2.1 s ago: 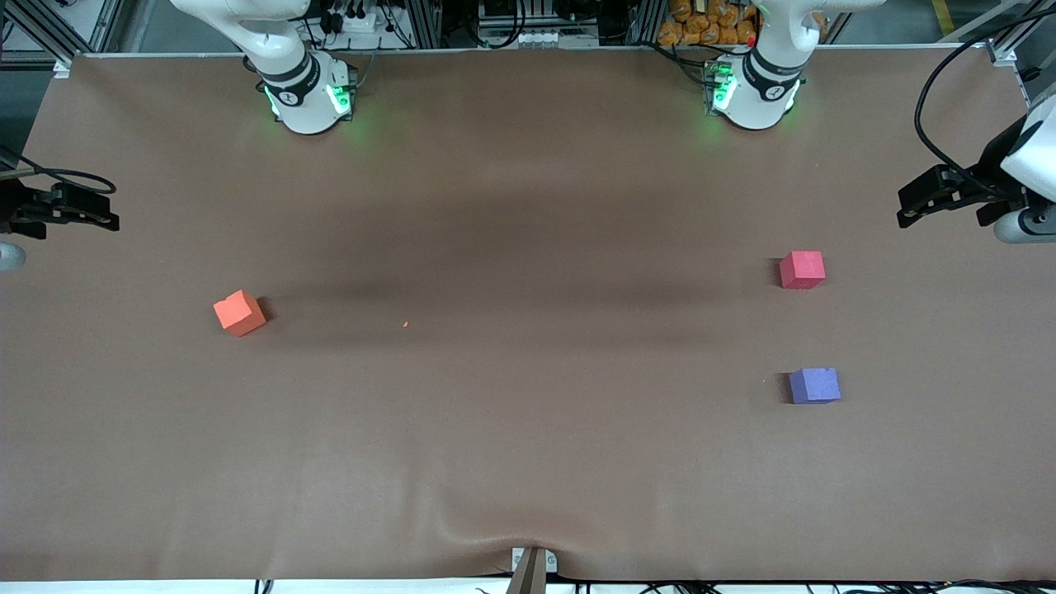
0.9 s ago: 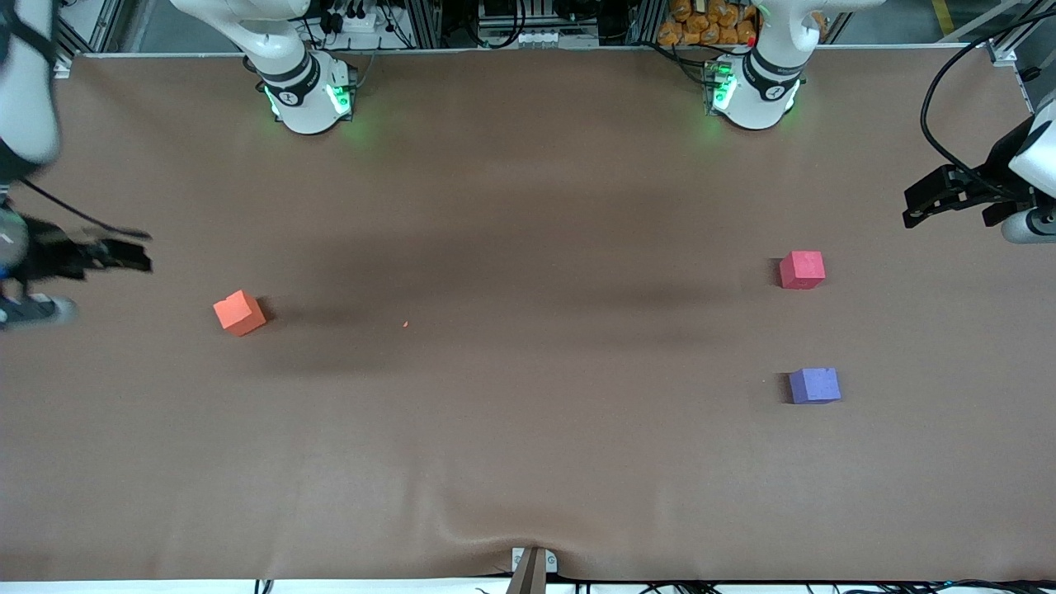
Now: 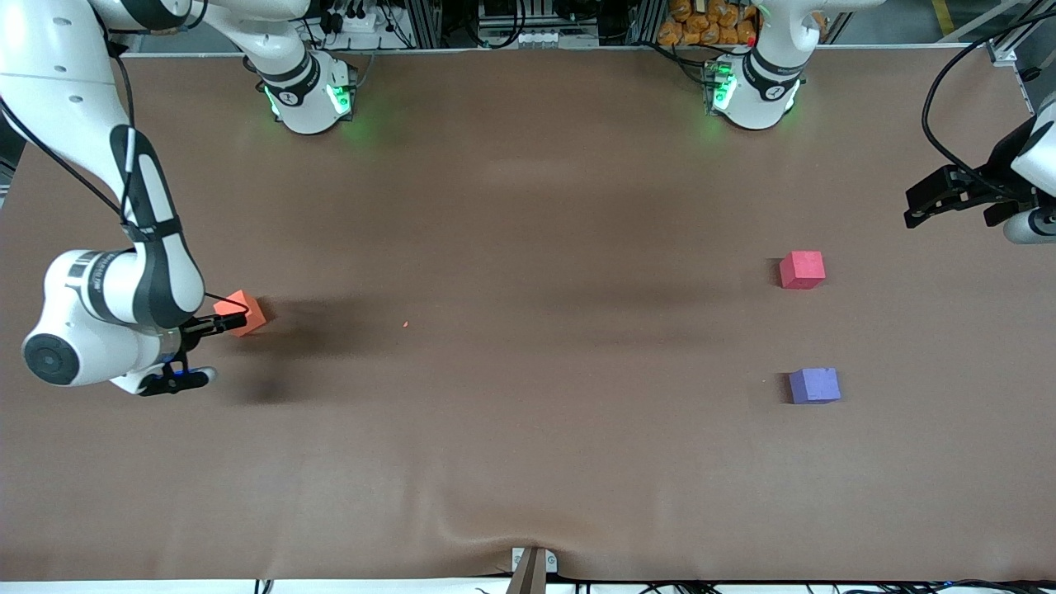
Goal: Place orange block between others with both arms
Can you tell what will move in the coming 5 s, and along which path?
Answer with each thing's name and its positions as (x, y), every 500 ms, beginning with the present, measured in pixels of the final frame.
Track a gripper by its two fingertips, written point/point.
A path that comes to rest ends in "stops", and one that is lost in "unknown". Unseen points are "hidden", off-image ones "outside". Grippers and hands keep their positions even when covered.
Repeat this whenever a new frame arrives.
orange block: (239, 314) (241, 314) (244, 314) (245, 313) (241, 318) (259, 329) (321, 334) (382, 323) (443, 309) (504, 295) (518, 295)
robot's left gripper: (910, 223)/(983, 220) (910, 223)/(983, 220) (910, 223)/(983, 220) (911, 223)/(984, 220) (911, 223)/(984, 220) (921, 223)/(992, 220) (920, 223)/(991, 220) (894, 220)/(965, 221) (807, 202)/(878, 203) (761, 202)/(828, 206) (719, 220)/(779, 229)
robot's right gripper: (199, 325)/(241, 317) (214, 319)/(254, 309) (223, 319)/(261, 307) (225, 320)/(260, 307) (232, 318)/(253, 309) (219, 345)/(242, 336) (298, 343)/(321, 340) (396, 329)/(421, 326) (462, 307)/(486, 305) (501, 292)/(525, 292) (499, 292)/(534, 292)

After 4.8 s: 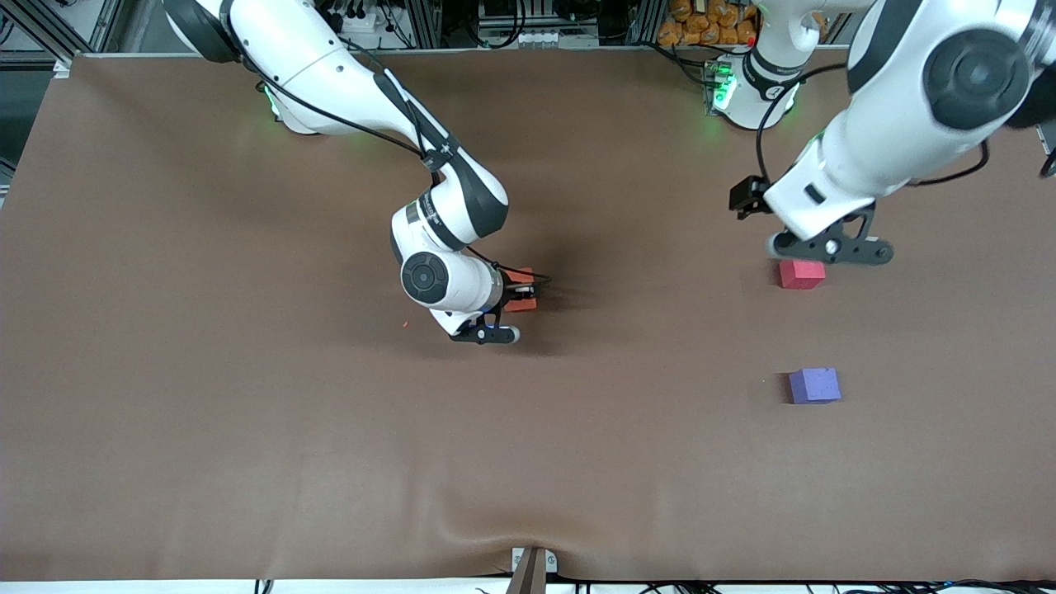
robot's left gripper: (741, 214)/(804, 220) (672, 252)/(729, 263) (635, 295)/(687, 292) (569, 281)/(618, 274) (495, 251)/(540, 261) (491, 272)/(532, 289) (507, 288)/(546, 303) stops
robot's right gripper: (505, 291)/(532, 290) (487, 306)/(528, 307) (431, 317)/(476, 321) (301, 302)/(351, 309) (160, 263)/(213, 273) (74, 248)/(131, 252) (55, 244)/(115, 244) (58, 237)/(123, 234) stops

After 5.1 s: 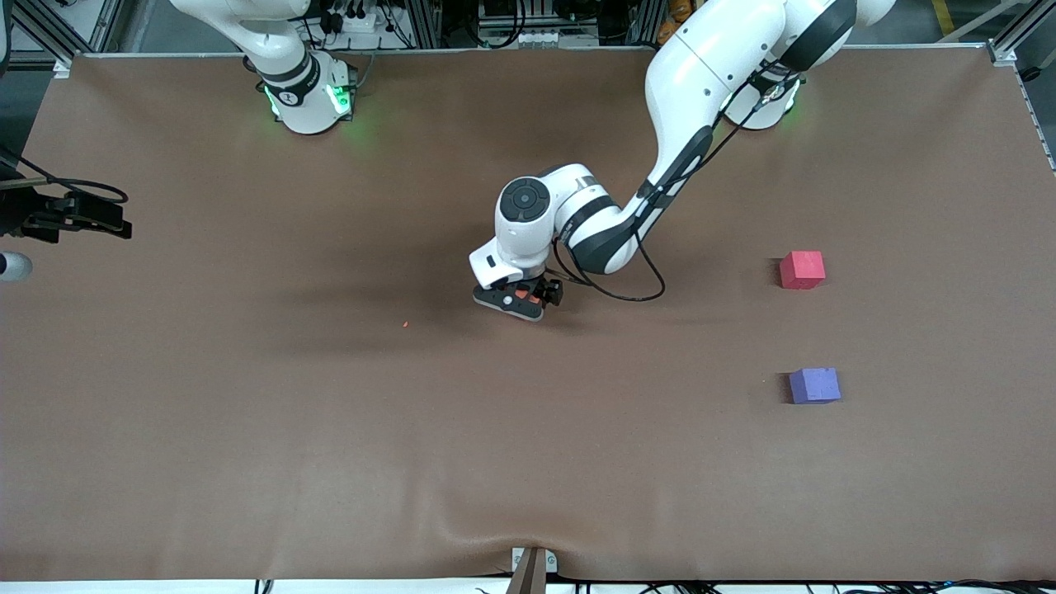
orange block: (523, 297) (525, 298) (526, 299) (526, 299) (526, 299) (525, 297) (526, 300) (527, 304) (587, 316) (678, 331) (778, 344)
robot's left gripper: (501, 289)/(542, 302) (504, 289)/(545, 301) (503, 286)/(544, 298) (504, 285)/(545, 297) (504, 284)/(545, 296) (498, 283)/(538, 295) (498, 283)/(536, 297) (507, 291)/(531, 301) (547, 308)/(572, 317) (639, 321)/(667, 325) (768, 342)/(798, 339)
robot's right gripper: (61, 236)/(128, 231) (45, 247)/(117, 244) (51, 249)/(121, 245) (48, 250)/(118, 246) (54, 260)/(123, 257) stops

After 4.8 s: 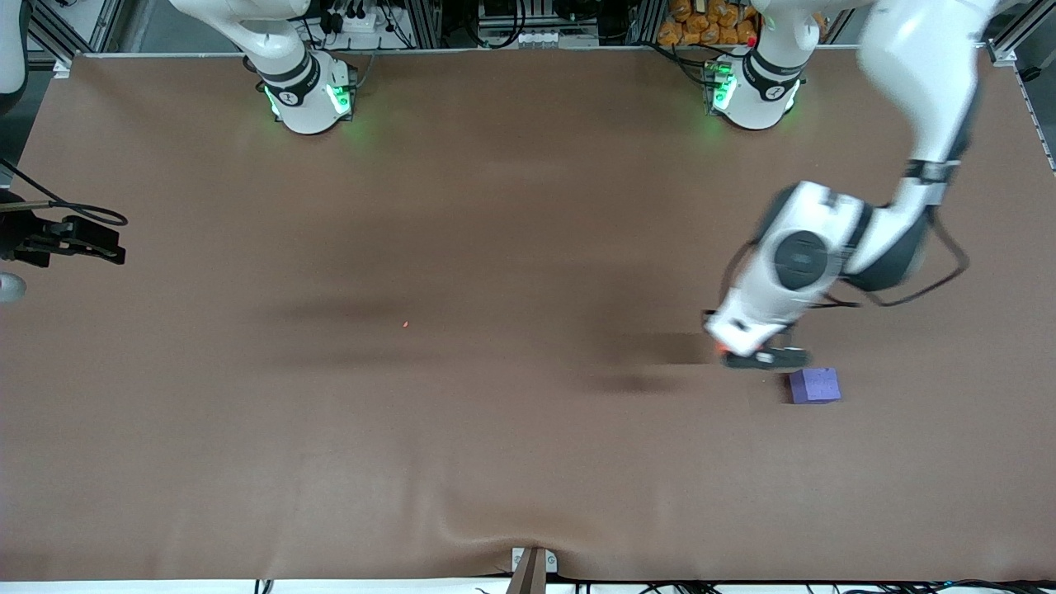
orange block: (736, 342) (839, 346) (794, 325) (815, 319) (809, 318) (804, 325) stops
robot's left gripper: (721, 332)/(750, 331) (832, 346)/(861, 342) (776, 320)/(804, 320) (806, 314)/(834, 315) (800, 313)/(827, 314) (792, 320)/(818, 321) (797, 321)/(822, 322) stops
robot's right gripper: (51, 261)/(121, 257) (51, 261)/(121, 257) (50, 257)/(119, 256) (60, 241)/(126, 242) (63, 237)/(126, 238) (57, 236)/(122, 238) stops

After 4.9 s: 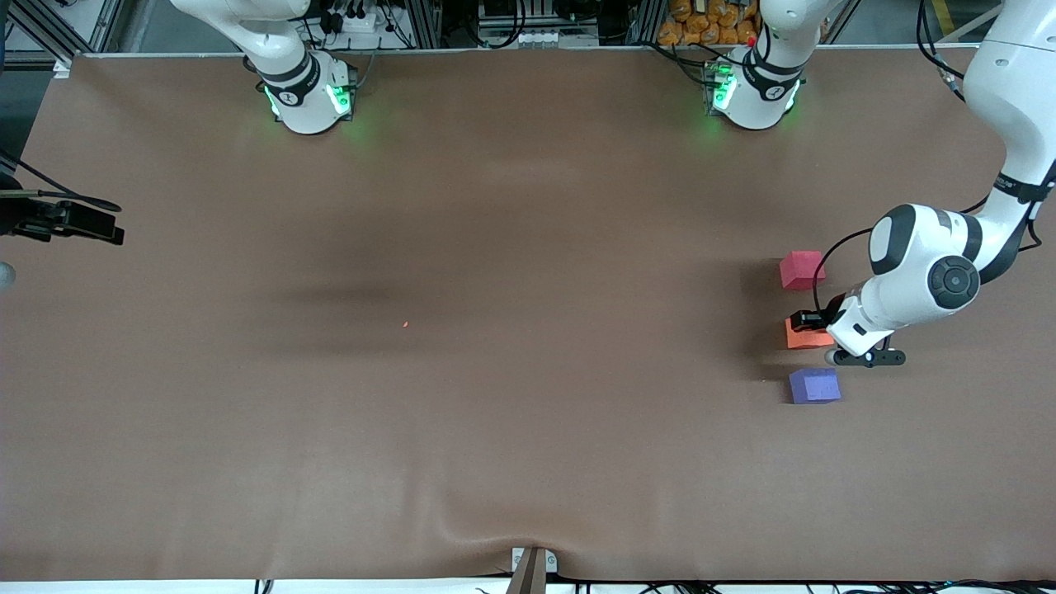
robot's left gripper: (797, 327)/(821, 327) (796, 329)/(821, 329) (793, 333)/(833, 331) (794, 337)/(835, 334) (801, 337)/(847, 333) (809, 330)/(863, 329) (801, 327)/(856, 328) (799, 326)/(856, 329) (802, 319)/(862, 322) (788, 312)/(852, 313) (832, 309)/(897, 310)

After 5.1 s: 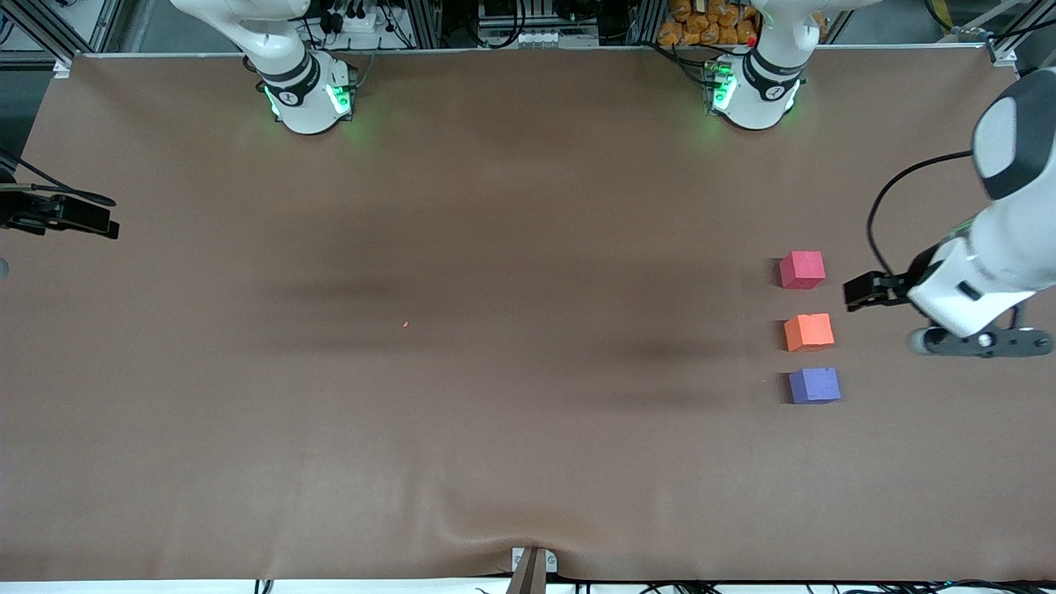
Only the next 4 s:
robot's left gripper: (851, 306)/(916, 307) (860, 278)/(929, 279) (868, 266)/(938, 266) (895, 254)/(968, 251) (898, 254)/(970, 250) (892, 245)/(963, 242) (872, 237)/(938, 232) stops

